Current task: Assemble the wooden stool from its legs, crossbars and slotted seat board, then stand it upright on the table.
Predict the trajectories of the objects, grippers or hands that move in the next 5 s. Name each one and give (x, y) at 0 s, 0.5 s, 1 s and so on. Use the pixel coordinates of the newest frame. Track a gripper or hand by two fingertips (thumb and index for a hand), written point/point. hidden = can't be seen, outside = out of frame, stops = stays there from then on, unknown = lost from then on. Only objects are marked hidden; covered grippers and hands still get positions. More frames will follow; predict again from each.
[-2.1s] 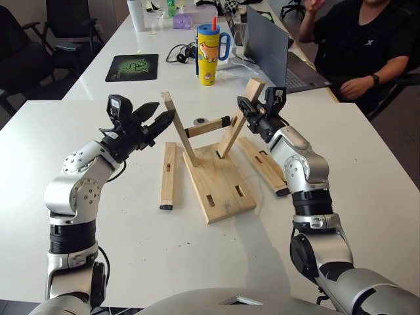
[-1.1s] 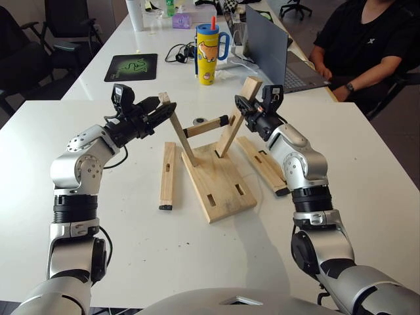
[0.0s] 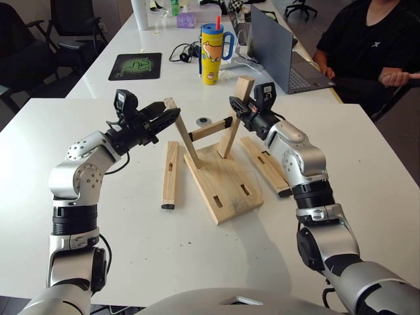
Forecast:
wooden stool leg: (184, 133) (185, 133) (187, 133) (193, 133) (193, 133) (192, 133) (190, 132) (183, 129) stops
wooden stool leg: (236, 116) (237, 118) (238, 119) (245, 119) (246, 119) (245, 119) (243, 118) (234, 114) stops
short black-tipped wooden crossbar: (210, 129) (212, 130) (213, 130) (219, 130) (220, 130) (219, 131) (217, 130) (209, 126) stops
left gripper: (167, 104)/(180, 109) (170, 103)/(183, 108) (172, 102)/(185, 108) (178, 102)/(192, 108) (178, 101)/(192, 108) (177, 102)/(190, 108) (173, 98)/(188, 103) (155, 93)/(172, 96) (150, 131)/(167, 135) (184, 147)/(199, 155) (183, 130)/(199, 136)
right gripper: (230, 97)/(244, 95) (227, 112)/(242, 109) (224, 116)/(242, 112) (243, 84)/(258, 83) (264, 12)/(280, 12) (232, 58)/(247, 57) (242, 53)/(257, 54) (263, 58)/(275, 59) (256, 121)/(272, 113) (242, 158)/(252, 143) (235, 172)/(242, 156)
hand on the left: (331, 70)/(331, 78) (329, 70)/(329, 78) (329, 70)/(328, 79) (331, 70)/(330, 78) outside (329, 70)/(328, 77) (329, 70)/(328, 77) (330, 70)/(329, 77) (334, 57)/(335, 62) (346, 6)/(356, 2) (340, 15)/(348, 11)
hand on the right: (400, 74)/(419, 75) (405, 29)/(415, 26) (407, 23)/(414, 22) (407, 27)/(414, 25) (406, 31)/(412, 29) (404, 29)/(410, 27) (405, 28)/(411, 26) (403, 29)/(410, 27) (401, 27)/(405, 26) (393, 8)/(390, 12) (401, 10)/(405, 6)

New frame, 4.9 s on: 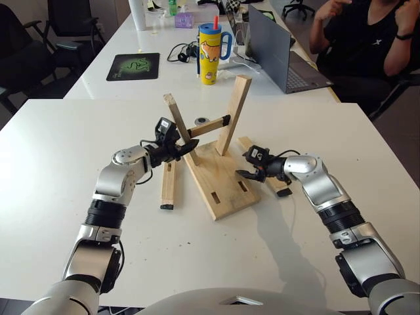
slotted wooden seat board: (220, 179) (216, 169) (213, 163) stops
wooden stool leg: (183, 129) (187, 116) (190, 108) stops
wooden stool leg: (234, 114) (239, 110) (242, 107) stops
short black-tipped wooden crossbar: (209, 126) (213, 117) (216, 112) stops
short black-tipped wooden crossbar: (276, 167) (276, 167) (276, 167) (276, 167) (276, 167) (276, 167) (273, 165) (263, 159) (254, 153) (236, 152) (216, 151)
left gripper: (184, 134)/(199, 140) (180, 115)/(196, 120) (169, 124)/(185, 129) (157, 164)/(174, 166) (161, 179)/(177, 180) (161, 181)/(177, 182) (163, 175)/(179, 175) (167, 164)/(184, 162) (172, 153)/(189, 149) (176, 143)/(193, 139) (180, 135)/(196, 130)
right gripper: (236, 171)/(243, 155) (232, 173)/(240, 158) (232, 159)/(243, 148) (241, 135)/(257, 128) (256, 134)/(273, 130) (268, 152)/(282, 147) (269, 170)/(280, 163) (260, 166)/(270, 158) (251, 161)/(260, 154) (234, 159)/(242, 151) (214, 158)/(222, 149)
hand on the left: (341, 8)/(351, 2) (333, 43)/(337, 47) (325, 64)/(324, 72) (322, 66)/(320, 72) (329, 61)/(328, 68) (318, 48)/(315, 47) (295, 45)/(290, 31) stops
hand on the right: (401, 7)/(407, 3) (399, 23)/(399, 19) (368, 49)/(367, 49) (325, 71)/(325, 78) (328, 72)/(327, 78) (330, 79)/(331, 85) (331, 88)/(333, 94) (331, 90)/(333, 96) (330, 91)/(333, 97) outside outside

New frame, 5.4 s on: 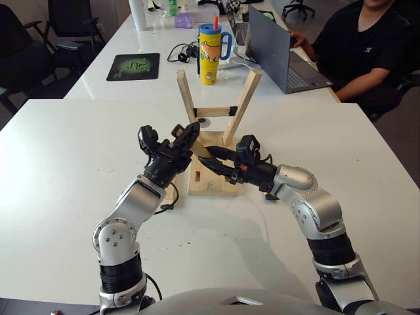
short black-tipped wooden crossbar: (200, 151) (199, 150) (162, 153) (152, 154) (156, 154) (162, 153) (164, 152) stops
left gripper: (183, 128)/(199, 122) (183, 128)/(195, 123) (149, 136)/(157, 132) (141, 138)/(147, 135) (142, 137)/(150, 135) (157, 135)/(165, 135) (156, 125)/(167, 126) (136, 62)/(148, 64) (146, 109)/(160, 112) (156, 157)/(171, 159) (161, 179)/(175, 182)
right gripper: (198, 157)/(205, 148) (197, 156)/(204, 146) (214, 136)/(223, 128) (222, 138)/(233, 133) (223, 141)/(234, 135) (224, 141)/(235, 135) (224, 140)/(236, 135) (224, 139)/(235, 134) (226, 141)/(237, 136) (227, 143)/(238, 137) (227, 146)/(238, 140)
hand on the right: outside outside (342, 100)/(341, 103) (361, 71)/(355, 82) (363, 63)/(358, 68) (350, 75)/(343, 80) (354, 71)/(350, 78) (343, 94)/(341, 100) (343, 96)/(342, 101) (344, 99)/(343, 102) (341, 100)/(342, 103)

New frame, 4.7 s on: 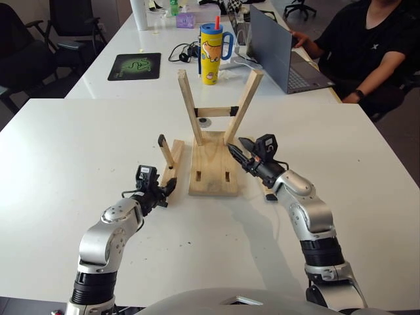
wooden stool leg: (170, 173) (171, 173) (160, 154) (161, 98) (200, 109) (208, 118) (219, 115) (224, 107) (203, 111) (189, 116) (177, 117)
short black-tipped wooden crossbar: (166, 152) (165, 152) (154, 137) (140, 84) (180, 102) (187, 117) (195, 121) (207, 134) (203, 157) (199, 163) (196, 154)
left gripper: (159, 176)/(176, 179) (161, 182)/(175, 184) (150, 168)/(163, 169) (144, 123)/(164, 127) (177, 132)/(195, 141) (185, 140)/(201, 149) (173, 150)/(187, 159) (158, 119)/(169, 127) (172, 65)/(185, 75) (180, 74)/(197, 85) (165, 76)/(182, 81)
right gripper: (228, 144)/(239, 138) (227, 147)/(238, 141) (224, 134)/(236, 130) (210, 103)/(219, 102) (209, 94)/(219, 94) (213, 89)/(223, 90) (221, 90)/(230, 90) (220, 88)/(229, 83) (194, 101)/(203, 86) (191, 110)/(199, 95) (209, 112)/(215, 101)
hand on the right: (344, 100)/(343, 103) (339, 100)/(341, 103) (340, 100)/(341, 103) (340, 99)/(341, 103) (340, 98)/(341, 102) (345, 89)/(343, 93) (379, 80)/(369, 87) (416, 87)/(402, 97) (416, 91)/(401, 101) (414, 98)/(400, 110) outside

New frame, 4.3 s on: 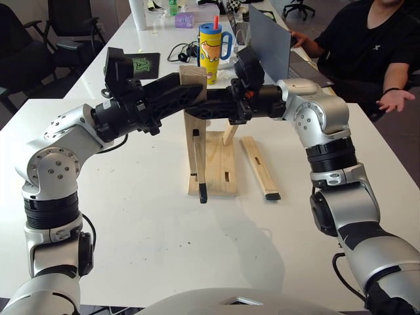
slotted wooden seat board: (213, 163) (213, 163) (213, 163) (210, 165) (205, 167) (200, 169) stops
wooden stool leg: (243, 107) (243, 107) (243, 107) (242, 110) (242, 114) (241, 118) (243, 117) (243, 117) (243, 118) stops
wooden stool leg: (194, 116) (182, 117) (170, 117) (159, 125) (150, 137) (139, 145) (146, 140) (151, 139) (151, 137) (150, 135) (150, 133)
short black-tipped wooden crossbar: (199, 166) (197, 157) (195, 149) (189, 143) (179, 139) (168, 136) (176, 139) (182, 140) stops
left gripper: (186, 73)/(203, 86) (171, 75)/(188, 83) (156, 77)/(173, 79) (140, 89)/(154, 88) (122, 109)/(134, 104) (104, 122)/(114, 114) (117, 114)/(129, 106) (124, 111)/(137, 104) (125, 108)/(139, 102) (126, 105)/(141, 100) (127, 103)/(142, 98)
right gripper: (184, 110)/(193, 93) (202, 111)/(209, 98) (219, 113)/(225, 104) (227, 130)/(233, 123) (228, 158)/(235, 150) (229, 180)/(238, 173) stops
hand on the right: (414, 98)/(400, 110) outside outside outside outside (337, 60)/(350, 76) (340, 62)/(354, 75) (343, 62)/(360, 75) (343, 74)/(356, 84) (343, 88)/(350, 95) (343, 100)/(345, 104)

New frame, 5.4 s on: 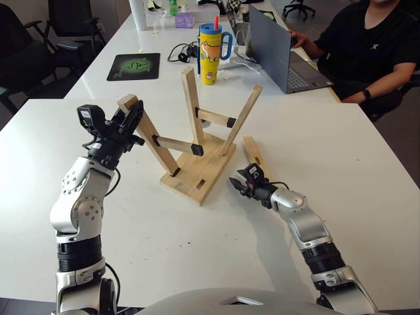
slotted wooden seat board: (199, 168) (199, 168) (201, 167) (201, 167) (201, 167) (201, 167) (200, 167) (200, 167) (200, 167) (204, 167) (208, 166)
wooden stool leg: (241, 120) (241, 120) (244, 118) (243, 117) (243, 117) (243, 117) (242, 117) (242, 117) (242, 117) (243, 115) (244, 112)
wooden stool leg: (149, 135) (156, 139) (159, 141) (142, 117) (147, 134) (150, 138) (156, 141) (159, 144) (159, 144) (164, 146) (171, 148)
wooden stool leg: (261, 169) (261, 169) (261, 169) (261, 169) (261, 169) (261, 169) (261, 169) (261, 169) (261, 169) (264, 168) (274, 148)
short black-tipped wooden crossbar: (178, 145) (186, 154) (190, 155) (179, 129) (179, 145) (180, 147) (187, 154) (190, 159) (190, 159) (196, 158) (204, 157)
left gripper: (126, 105)/(142, 100) (138, 113)/(154, 110) (142, 116)/(158, 113) (113, 90)/(130, 84) (120, 107)/(136, 101) (126, 110)/(141, 105) (138, 116)/(154, 113) (142, 118)/(164, 115) (91, 75)/(107, 75) (130, 132)/(144, 135) (157, 173)/(170, 178)
right gripper: (229, 178)/(237, 171) (230, 176)/(239, 169) (230, 167)/(239, 161) (236, 158)/(246, 152) (238, 157)/(247, 151) (237, 158)/(247, 152) (236, 156)/(246, 151) (237, 157)/(247, 151) (251, 148)/(264, 143) (254, 155)/(267, 151) (264, 143)/(280, 141)

